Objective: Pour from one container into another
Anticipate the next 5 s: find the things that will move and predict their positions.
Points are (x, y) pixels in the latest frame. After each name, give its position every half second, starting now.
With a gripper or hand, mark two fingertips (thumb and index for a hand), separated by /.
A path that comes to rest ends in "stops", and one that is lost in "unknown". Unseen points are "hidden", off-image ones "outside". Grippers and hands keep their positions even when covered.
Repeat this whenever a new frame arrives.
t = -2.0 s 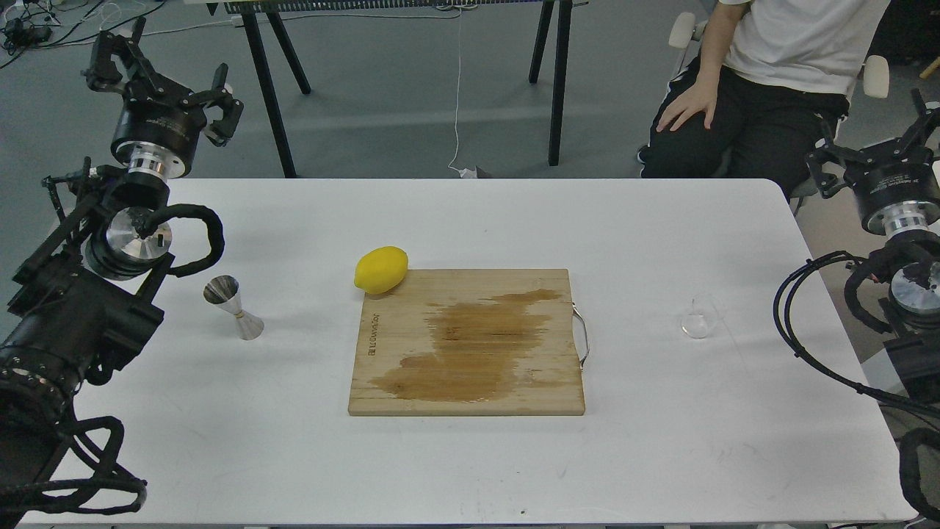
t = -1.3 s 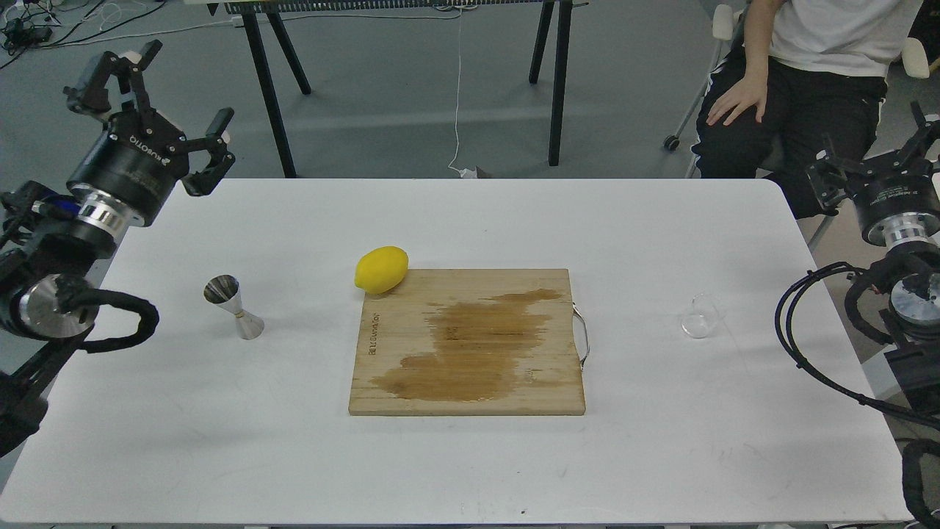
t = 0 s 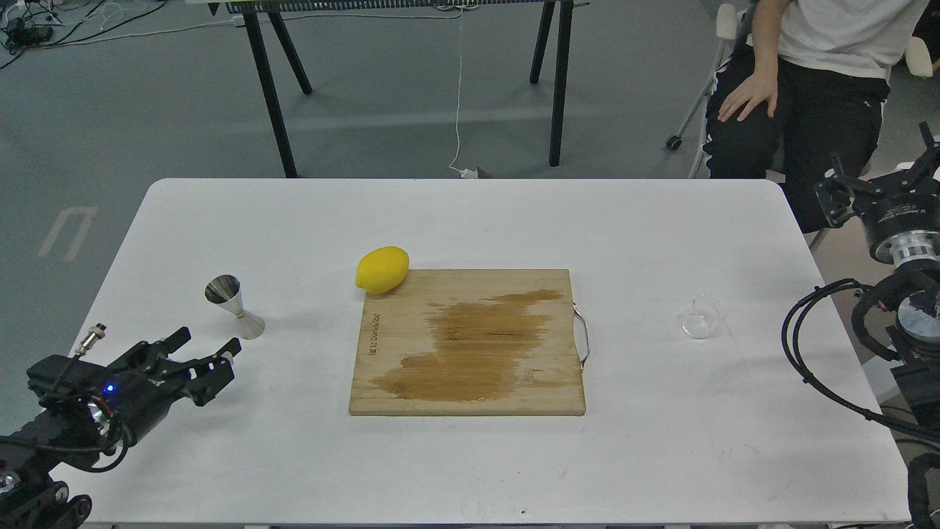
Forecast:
steel jigger: (233, 307) (233, 307) (238, 301) (244, 215) (393, 204) (504, 287) (480, 285) (466, 292) stops
robot's left gripper: (230, 344)/(182, 333) (260, 316)/(218, 307) (250, 303)/(240, 301) (254, 224)/(243, 221) (423, 214)/(416, 207) (511, 294)/(505, 286) (477, 299)/(468, 288) (472, 297)/(459, 283) (479, 304)/(456, 277) (490, 294)/(453, 251) (548, 163)/(497, 129)
robot's right gripper: (915, 134)/(835, 159) (919, 132)/(838, 158) (916, 127)/(834, 152) (926, 122)/(843, 148) outside/(862, 144) outside/(880, 148) outside/(882, 149) outside/(880, 151) outside/(881, 150) outside/(881, 151) outside/(917, 143)

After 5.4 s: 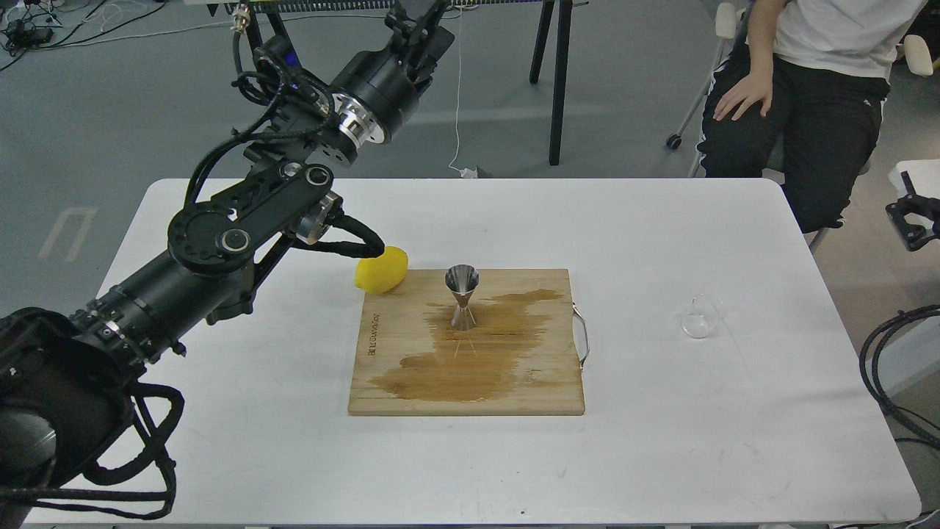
small clear glass beaker: (701, 317) (701, 317) (701, 317) (701, 317) (702, 317) (704, 316) (703, 314) (666, 260) (612, 182) (534, 222) (496, 238)
hand on the left: (764, 116)/(731, 121) (765, 115)/(733, 119) (765, 117)/(733, 120) (763, 119)/(732, 122) (768, 118)/(738, 120) (775, 117)/(746, 117) (778, 122)/(748, 122) (780, 139)/(752, 141) (784, 157)/(762, 164) (779, 160)/(760, 168) (775, 164)/(761, 171)
robot's left gripper: outside/(438, 43) outside/(338, 52) (227, 29)/(292, 74) (208, 25)/(274, 71) (198, 21)/(266, 67) (193, 20)/(262, 66) (193, 20)/(262, 66) (190, 20)/(260, 65) (178, 15)/(249, 61) (164, 15)/(235, 62) (165, 18)/(237, 64)
robot's right gripper: outside/(912, 174) (938, 270)/(858, 291) (848, 318)/(780, 336) (765, 316)/(704, 326) (739, 323)/(682, 331) (727, 317)/(680, 323) (711, 316)/(684, 319) (710, 274)/(688, 279) (622, 172)/(602, 191) (531, 208)/(523, 231) (503, 215)/(497, 238)

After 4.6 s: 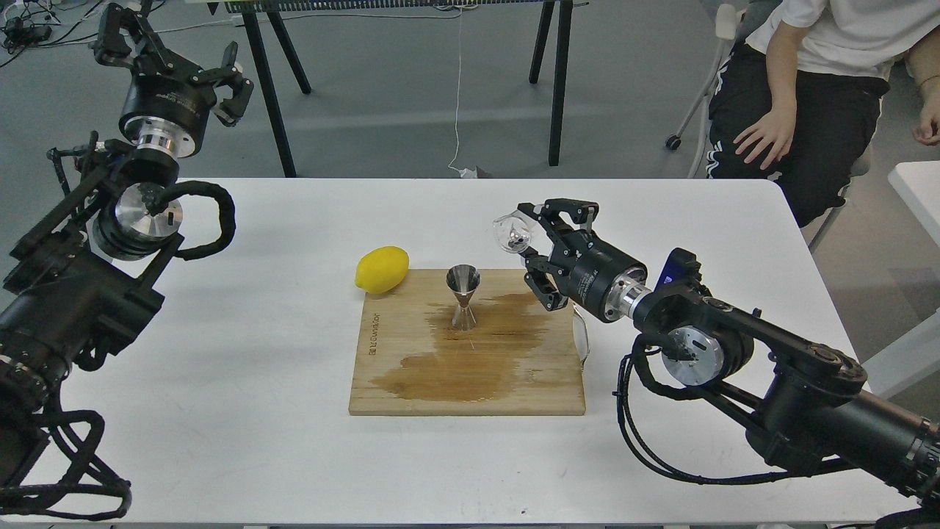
small clear glass beaker: (515, 234) (488, 240) (467, 250) (463, 244) (464, 239) (473, 238) (466, 240) (455, 245) (495, 222) (614, 180) (668, 260)
hand on the left: (777, 162)/(759, 169) (774, 165)/(761, 172) (804, 159)/(794, 172) (808, 158)/(792, 175) (811, 150)/(793, 159) outside outside (874, 129)/(865, 147) (876, 126)/(868, 139) (886, 119)/(878, 129) (890, 113)/(883, 127)
hand on the right: (916, 134)/(922, 143) (907, 140)/(915, 146) (899, 138)/(908, 147) (887, 137)/(892, 145) (890, 136)/(897, 142) (894, 134)/(903, 138) (888, 137)/(898, 141) (881, 135)/(890, 142) (878, 132)/(882, 142) (893, 119)/(887, 128) (898, 112)/(891, 123)
robot's right gripper: (522, 217)/(515, 240) (494, 216)/(489, 238) (473, 234)/(474, 255) (468, 228)/(470, 248) (468, 224)/(473, 241) (473, 231)/(482, 246) (463, 234)/(474, 247) (447, 243)/(460, 251) (469, 226)/(482, 229) (627, 155)/(621, 177) (672, 263)/(652, 275)

